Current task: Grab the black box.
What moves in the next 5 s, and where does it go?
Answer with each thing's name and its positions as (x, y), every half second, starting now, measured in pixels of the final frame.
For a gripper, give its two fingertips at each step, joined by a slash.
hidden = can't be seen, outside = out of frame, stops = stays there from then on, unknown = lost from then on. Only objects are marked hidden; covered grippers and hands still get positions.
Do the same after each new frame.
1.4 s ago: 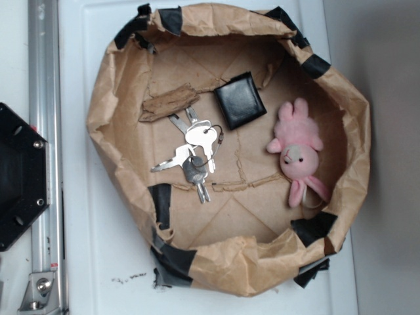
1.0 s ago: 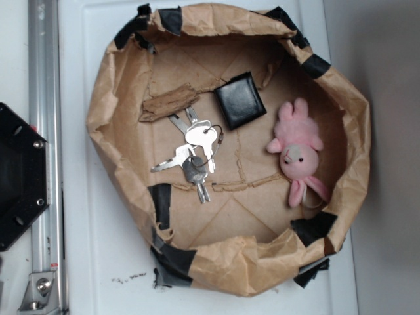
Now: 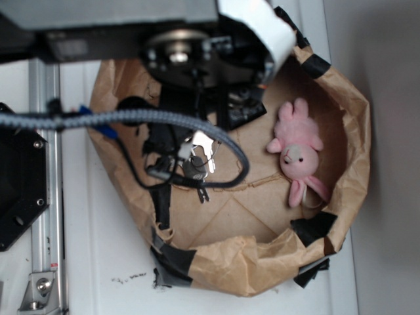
robot gripper: (176, 98)/(244, 100) (182, 91)/(243, 102) (189, 83)/(242, 104) (197, 79)/(244, 104) (205, 77)/(249, 102) (214, 79)/(251, 106) (222, 80)/(253, 111) (231, 82)/(256, 115) (230, 84)/(255, 114) (227, 86)/(253, 111) (226, 76)/(256, 98)

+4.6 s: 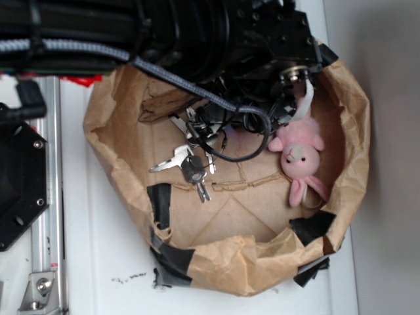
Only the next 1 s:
robot gripper: (226, 87)/(253, 110) (226, 73)/(257, 95) (249, 85)/(287, 106)

